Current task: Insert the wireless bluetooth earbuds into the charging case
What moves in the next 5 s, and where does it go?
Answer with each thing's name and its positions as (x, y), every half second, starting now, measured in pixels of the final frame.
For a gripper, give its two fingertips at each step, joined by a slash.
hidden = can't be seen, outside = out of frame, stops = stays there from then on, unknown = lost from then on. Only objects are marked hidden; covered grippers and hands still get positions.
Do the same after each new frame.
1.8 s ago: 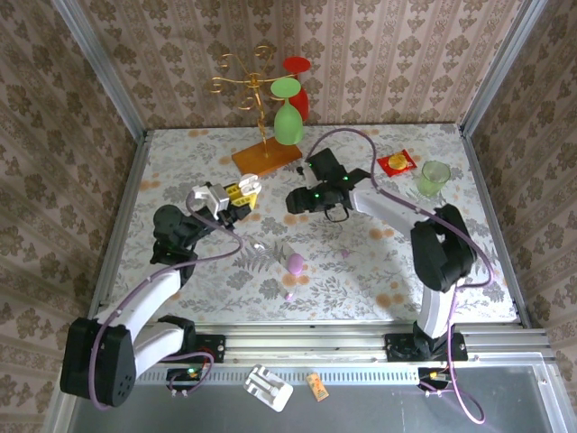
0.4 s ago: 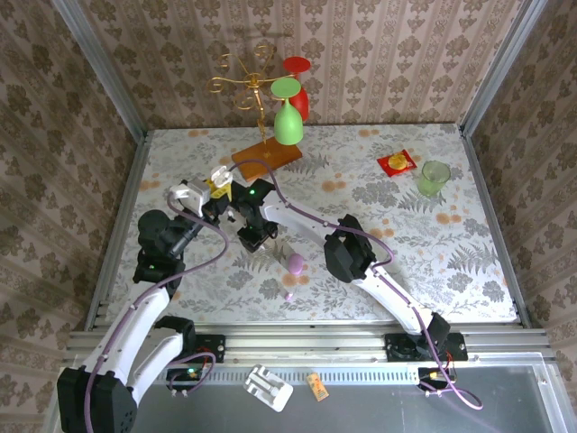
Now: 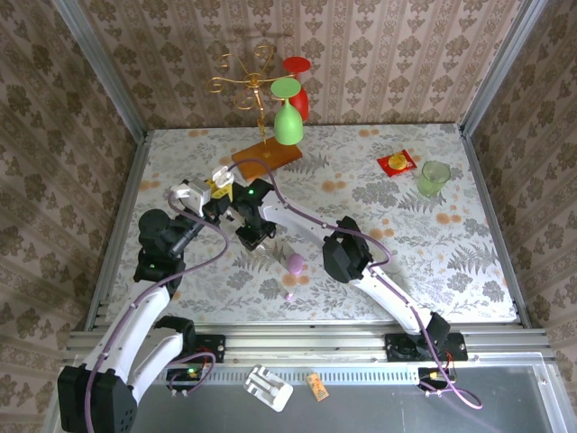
white charging case: (223, 176) (224, 176) (225, 175) (225, 174) (226, 174) (227, 174) (230, 176) (233, 176) stops
white earbud: (261, 247) (261, 247) (263, 245) (264, 245) (265, 247) hidden (330, 238) (328, 240) stops
robot's left gripper: (224, 181)/(228, 184) (224, 181)/(229, 184) (226, 180)/(230, 183) (227, 179)/(231, 182) (227, 179)/(232, 182) (228, 180)/(233, 183) (230, 180)/(235, 183) (234, 180)/(239, 183) stops
robot's right gripper: (254, 245)/(261, 238) (256, 245)/(261, 240) (264, 240)/(269, 236) (265, 232)/(273, 226) (260, 245)/(266, 240) (264, 244)/(267, 241) (308, 240)/(312, 237) (321, 242)/(333, 236) (318, 240)/(331, 234) (319, 243)/(328, 238) (319, 243)/(328, 239)

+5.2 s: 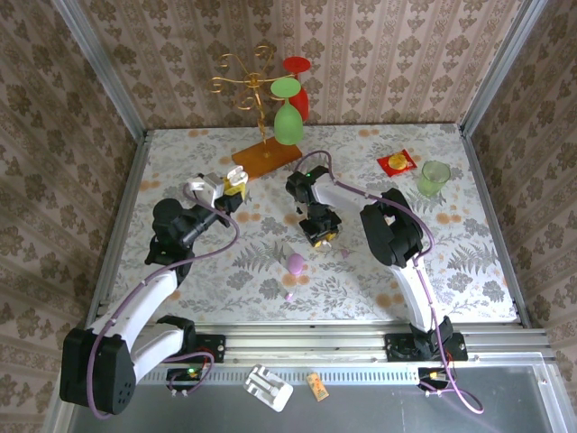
white charging case: (237, 176) (240, 177) (245, 178) (261, 186) (270, 189) hidden hidden hidden hidden hidden hidden
robot's left gripper: (238, 180)/(242, 184) (240, 181)/(245, 185) (246, 183)/(250, 186) (261, 190)/(264, 193) (272, 195)/(275, 199) (282, 198)/(284, 202) stops
robot's right gripper: (320, 244)/(329, 239) (324, 245)/(330, 242) (324, 239)/(328, 237) (315, 208)/(320, 206) (291, 188)/(295, 185) (275, 192)/(278, 189) (275, 192)/(279, 189) (276, 192)/(280, 189) (277, 196)/(282, 192) (275, 196)/(283, 190) (281, 190)/(298, 179)

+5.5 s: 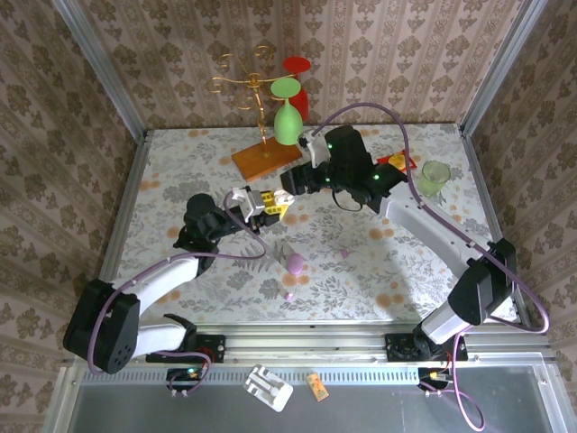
white charging case: (284, 198) (284, 201) (288, 203) (288, 206) (288, 206) (288, 207) (300, 203) (315, 198) (326, 194) hidden (338, 190)
robot's left gripper: (284, 199)/(286, 204) (283, 202)/(285, 207) (287, 203)/(289, 208) (290, 209)/(291, 213) (292, 209)/(293, 214) (292, 210)/(293, 215) (288, 201)/(291, 216) (272, 189)/(283, 218) (274, 202)/(290, 231) (263, 201)/(286, 223) (265, 221)/(295, 234)
robot's right gripper: (282, 178)/(300, 169) (287, 192)/(304, 180) (297, 203)/(311, 188) (295, 215)/(297, 202) (295, 216)/(296, 208) (295, 214)/(295, 209) (294, 212)/(295, 209) (309, 199)/(310, 196) (328, 195)/(331, 196) (335, 192)/(343, 195) (349, 192)/(368, 199)

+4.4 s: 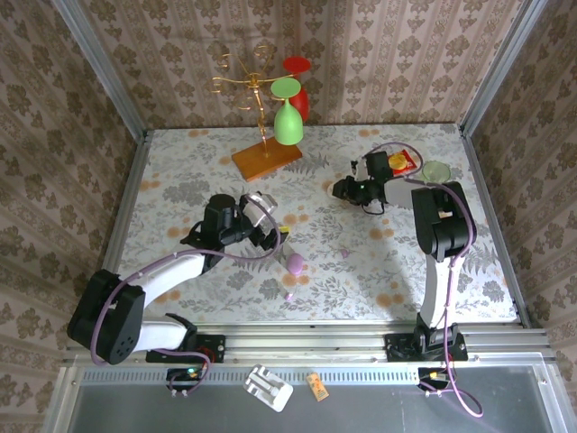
purple charging case: (295, 263) (295, 263) hidden hidden hidden hidden (299, 229) (313, 216) (297, 212) hidden hidden
robot's left gripper: (268, 202)/(287, 226) (262, 215)/(291, 228) (278, 246)/(308, 256) (285, 262)/(307, 269) (287, 267)/(301, 271) (292, 265)/(301, 268) (291, 234)/(297, 240) (304, 218)/(308, 226) (288, 216)/(295, 222) (287, 247)/(296, 249) (294, 250)/(312, 253)
robot's right gripper: (333, 192)/(338, 195) (348, 192)/(365, 200) (352, 192)/(371, 199) (352, 191)/(371, 198) (352, 192)/(370, 198) (352, 193)/(370, 198) (345, 196)/(359, 204) (322, 207)/(333, 216) (323, 206)/(337, 215) (326, 206)/(342, 214) (328, 207)/(344, 214)

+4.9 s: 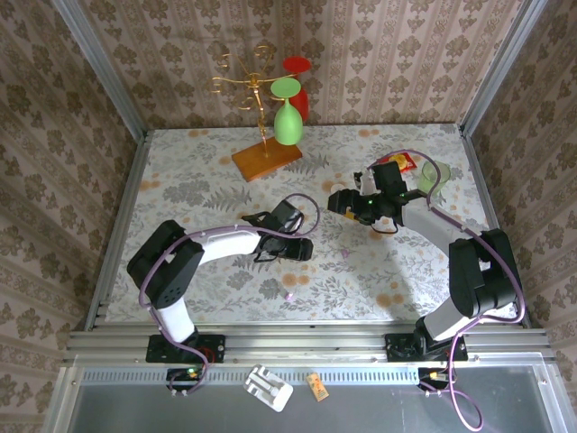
purple charging case: hidden (303, 240) (303, 240) (303, 240) (303, 239) (302, 227) (301, 219) (300, 222) stops
robot's left gripper: (289, 250)/(307, 253) (291, 246)/(308, 245) (243, 232)/(261, 228) (236, 234)/(263, 228) (237, 235)/(264, 229) (240, 220)/(268, 221) (269, 202)/(290, 222) (299, 216)/(304, 241) (303, 222)/(305, 239) stops
robot's right gripper: (328, 207)/(344, 214) (334, 212)/(353, 217) (306, 235)/(323, 219) (300, 246)/(311, 233) (302, 248)/(310, 237) (303, 239)/(309, 231) (305, 225)/(309, 217) (306, 231)/(308, 222) (306, 233)/(308, 224) stops

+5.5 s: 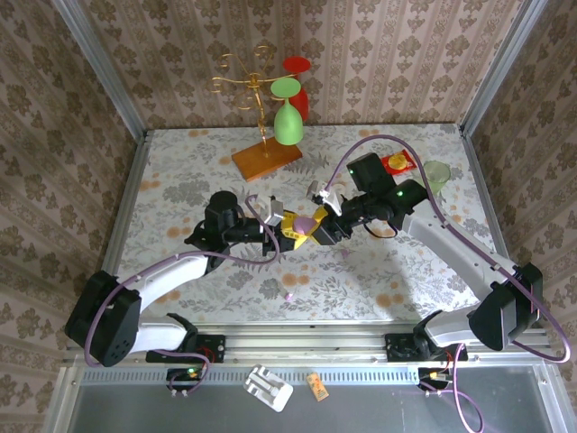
purple charging case: (304, 225) (305, 223) (306, 221) (302, 213) (299, 210) stops
purple earbud: (344, 253) (344, 253) (344, 253) (344, 253) (344, 253) (344, 253) (344, 253) (344, 253) hidden (345, 271) (344, 273)
robot's left gripper: (305, 226)/(306, 236) (305, 225)/(306, 235) (306, 226)/(306, 237) (300, 216)/(302, 227) stops
robot's right gripper: (309, 234)/(312, 224) (311, 231)/(317, 215) (314, 218)/(323, 201) (324, 217)/(339, 194) (345, 207)/(368, 205) (339, 241)/(356, 244) (334, 240)/(348, 242) (330, 244)/(345, 245) (336, 263)/(350, 265) (339, 258)/(353, 260) (340, 269)/(355, 272)

